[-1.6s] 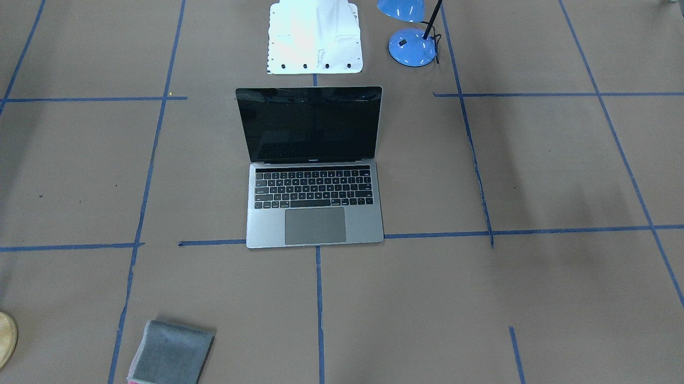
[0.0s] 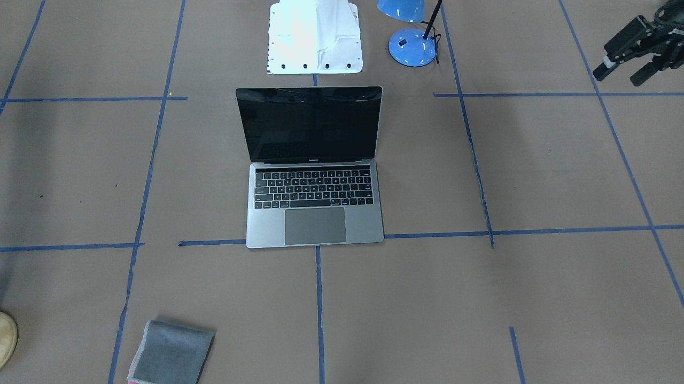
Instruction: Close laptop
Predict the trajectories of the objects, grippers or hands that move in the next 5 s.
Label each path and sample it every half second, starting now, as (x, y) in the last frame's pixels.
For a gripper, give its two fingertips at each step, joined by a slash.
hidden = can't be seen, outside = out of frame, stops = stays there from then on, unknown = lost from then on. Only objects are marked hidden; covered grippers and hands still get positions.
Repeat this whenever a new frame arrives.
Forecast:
silver laptop: (312, 166) (312, 166) (312, 166) (312, 166) (312, 166) (312, 166) (312, 167) (312, 167) (312, 175) (314, 190) (314, 198)
robot's left gripper: (631, 83)/(596, 78) (510, 47)/(492, 43) (413, 31)/(413, 31) (369, 35)/(369, 35) (350, 53)/(350, 53) (344, 76)/(343, 76) (341, 87)/(341, 87) (344, 91)/(344, 91) (347, 102)/(347, 102) (344, 127)/(344, 127) (348, 148)/(348, 148)
robot's right gripper: outside outside (86, 58)/(86, 58) (200, 59)/(200, 59) (252, 60)/(252, 60) (274, 74)/(274, 74) (273, 83)/(273, 83) (274, 90)/(274, 90) (274, 102)/(274, 102) (269, 132)/(269, 132) (273, 165)/(273, 165)

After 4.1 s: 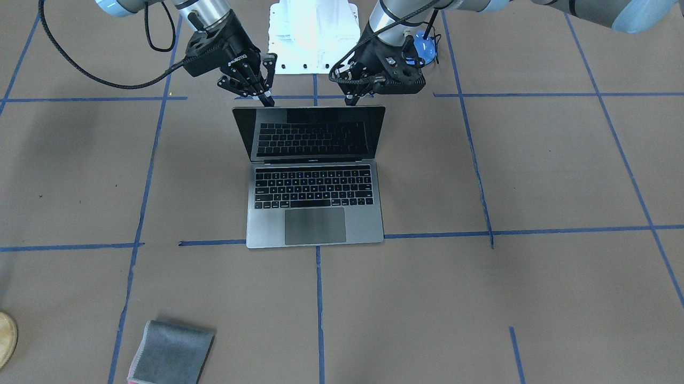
silver laptop: (312, 176) (314, 193) (314, 199) stops
robot's left gripper: (347, 106)/(347, 106) (345, 130)/(345, 130) (348, 155)/(348, 155) (356, 190)/(356, 190) (358, 207)/(358, 208) (363, 221)/(362, 221) (364, 223)/(363, 223) (392, 219)/(371, 223) (480, 206)/(446, 211) (621, 186)/(585, 185) outside/(682, 149)
robot's right gripper: (273, 105)/(273, 105) (270, 139)/(270, 139) (272, 169)/(272, 169) (277, 189)/(277, 189) (281, 204)/(281, 204) (273, 207)/(273, 207) (268, 205)/(268, 205) (248, 196)/(232, 197) (196, 161)/(151, 163) (78, 137)/(22, 141) outside

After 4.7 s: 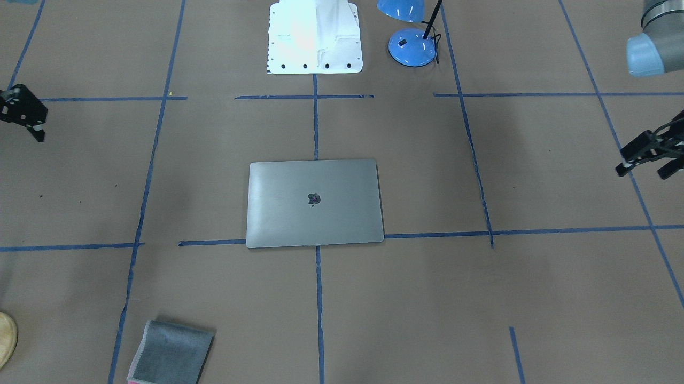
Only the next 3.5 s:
robot's left gripper: (659, 177)/(620, 174) outside outside stops
robot's right gripper: (41, 135)/outside outside outside outside outside stops

